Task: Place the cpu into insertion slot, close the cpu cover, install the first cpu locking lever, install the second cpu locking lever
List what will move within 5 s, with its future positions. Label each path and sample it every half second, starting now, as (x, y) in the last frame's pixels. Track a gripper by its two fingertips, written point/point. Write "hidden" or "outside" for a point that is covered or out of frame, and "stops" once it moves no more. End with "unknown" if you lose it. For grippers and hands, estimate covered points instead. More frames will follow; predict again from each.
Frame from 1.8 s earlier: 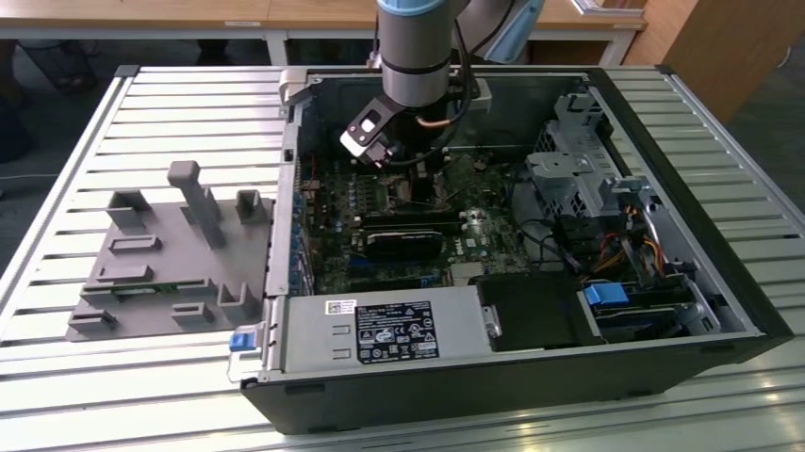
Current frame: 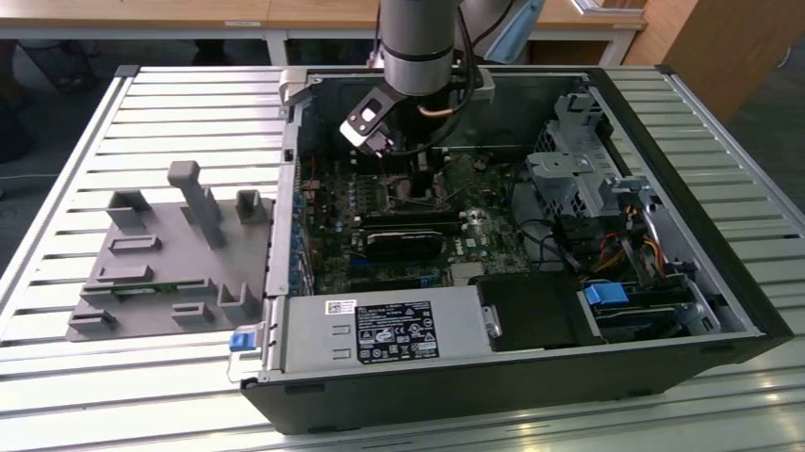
gripper: (418, 200)/(414, 176) (418, 197)/(416, 182) (418, 192)/(417, 187) (418, 189)/(418, 188) (418, 188)/(418, 187) (418, 187)/(418, 187) (418, 186)/(418, 186) (418, 185)/(418, 185) (418, 184)/(418, 183) stops

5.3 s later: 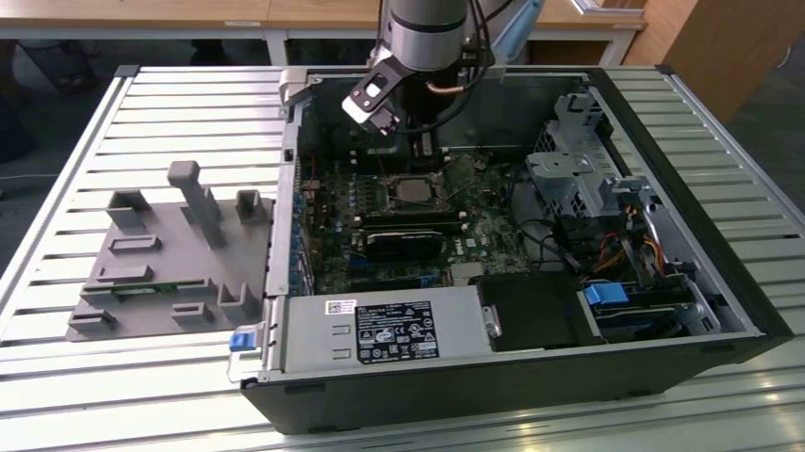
gripper: (418, 175)/(418, 174) (419, 164)/(419, 163) (420, 162)/(419, 161) (420, 166)/(420, 166) (423, 170)/(423, 170) (435, 170)/(435, 170) (438, 167)/(438, 166) (443, 165)/(443, 165) (452, 164)/(452, 164) (455, 160)/(455, 159) (459, 159)/(458, 159)

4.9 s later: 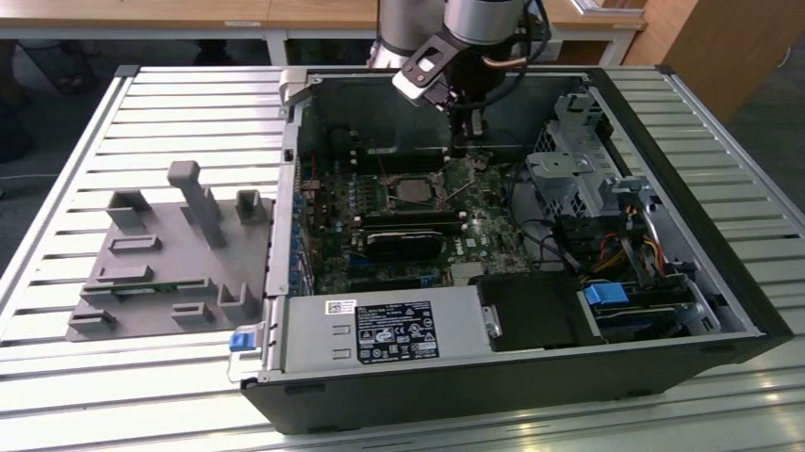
gripper: (458, 159)/(458, 159) (462, 160)/(462, 159) (465, 160)/(465, 160) (468, 160)/(468, 160) (472, 161)/(472, 161) (474, 161)/(474, 161) (476, 162)/(476, 161) (478, 162)/(478, 162) (482, 162)/(482, 162) stops

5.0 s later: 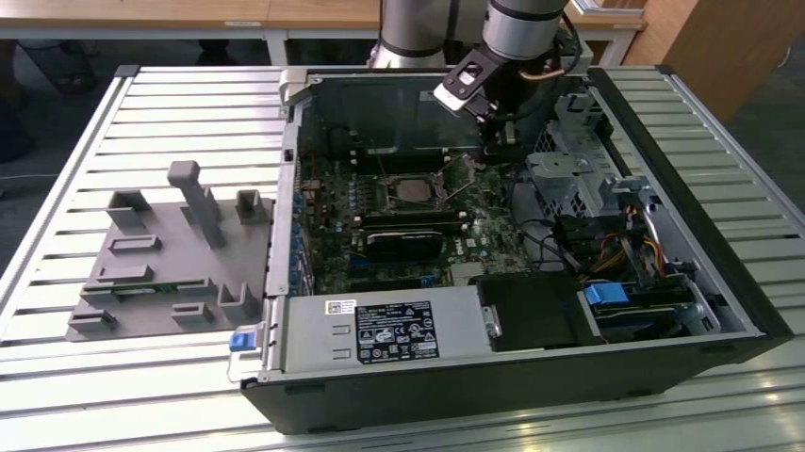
metal CPU socket cover: (457, 176) (456, 175) (456, 175) (455, 175) (452, 174) (448, 173) (443, 171) (440, 171) (437, 171) stops
gripper: (486, 165)/(486, 165) (485, 167)/(485, 167) (484, 169)/(484, 169) (481, 169)/(481, 169) (475, 170)/(475, 169) (468, 170)/(468, 170) (461, 170)/(461, 170) (457, 171)/(457, 171) (455, 172)/(455, 172) (452, 173)/(451, 172) (449, 173)/(449, 173)

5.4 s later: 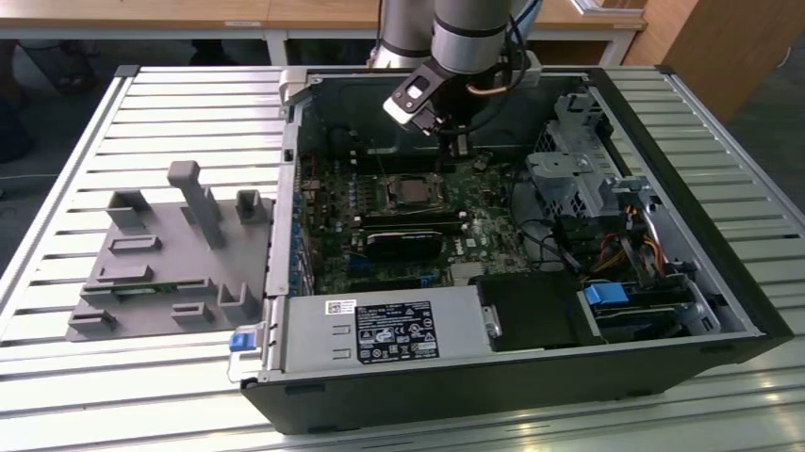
metal CPU socket cover: (429, 172) (426, 174) (423, 176) (420, 178) (418, 180) (416, 182) (415, 184) (414, 187) stops
gripper: (446, 174)/(446, 174) (438, 176)/(438, 176) (430, 178)/(430, 178) (428, 184)/(428, 184) (418, 186)/(418, 186) (412, 188)/(412, 188) (409, 189)/(409, 189) (405, 190)/(405, 189) stops

